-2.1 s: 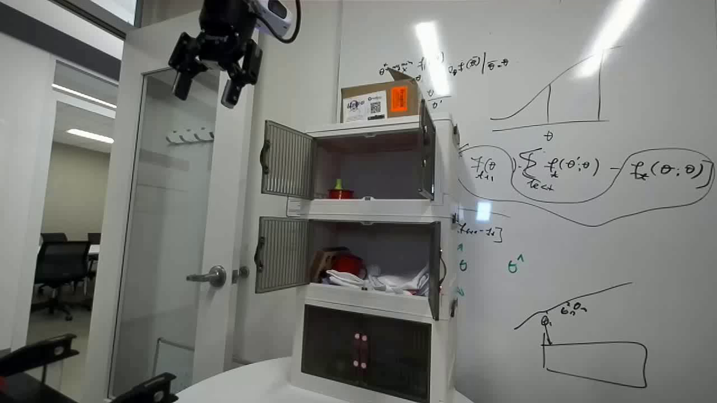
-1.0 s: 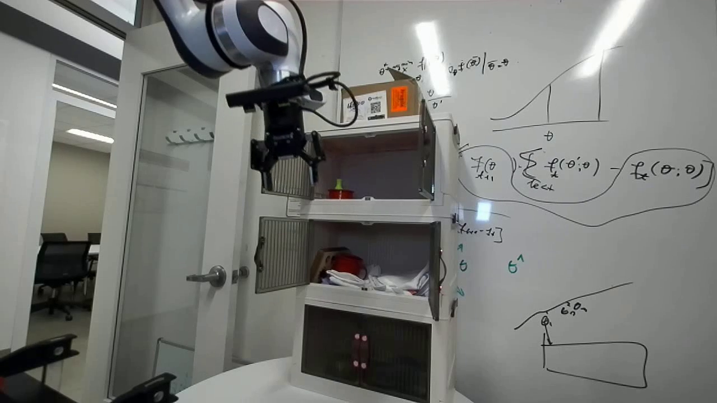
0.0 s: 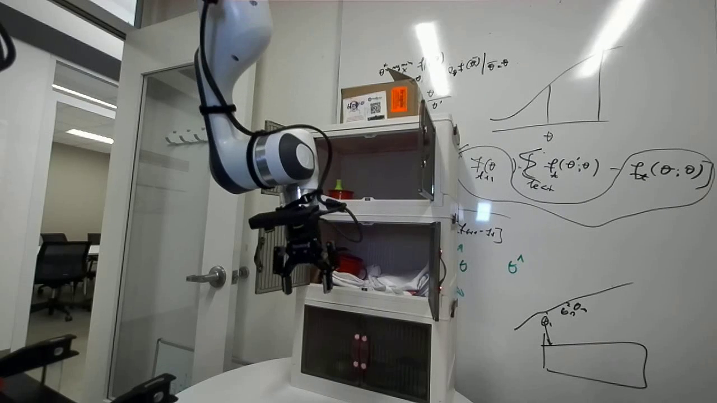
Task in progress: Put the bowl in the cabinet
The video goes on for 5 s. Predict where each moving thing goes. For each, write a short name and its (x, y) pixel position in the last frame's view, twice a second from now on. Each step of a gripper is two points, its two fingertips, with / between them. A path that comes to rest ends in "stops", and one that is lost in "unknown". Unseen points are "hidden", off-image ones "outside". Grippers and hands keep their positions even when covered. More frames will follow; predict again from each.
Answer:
gripper: (328, 292)/(292, 294) (327, 340)/(286, 341) (331, 349)/(290, 350) (312, 345)/(270, 348) (323, 357)/(282, 359) (339, 394)/(297, 395) outside outside outside outside outside

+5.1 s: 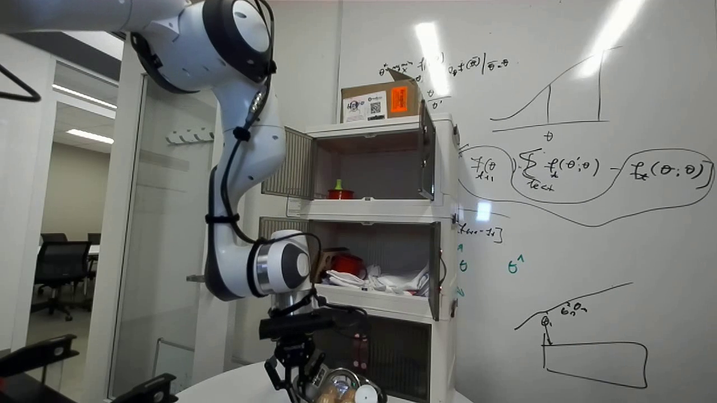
metal bowl: (346, 393) (351, 340) (359, 262) (351, 209) (358, 184) (370, 173) (379, 179) (385, 183) (388, 185) (392, 184) (401, 182)
gripper: outside (316, 348)/(314, 349) (332, 265)/(330, 266) (322, 213)/(319, 214) (328, 176)/(326, 176) (343, 175)/(341, 175) (355, 181)/(353, 182) (367, 188)/(365, 189) (368, 189)/(367, 189) (370, 189)/(368, 190) (382, 188)/(380, 188)

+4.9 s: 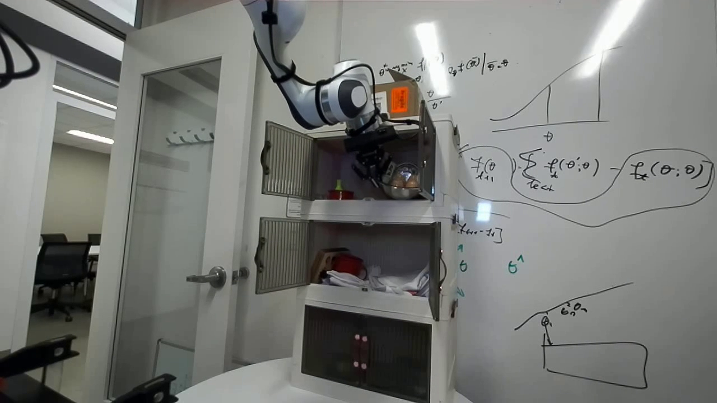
metal bowl: (401, 181) (401, 184) (400, 186) (399, 188) (398, 190) (399, 193) (400, 195) (397, 192) (393, 187) (402, 196) (402, 196)
gripper: (381, 188)/(379, 188) (380, 190)/(378, 190) (376, 192)/(375, 193) (374, 197)/(372, 198) (374, 198)/(372, 199) (381, 198)/(372, 201) (393, 189)/(373, 200) (394, 186)/(370, 198) (361, 195)/(333, 197) (363, 182)/(332, 188) (326, 210)/(284, 217)

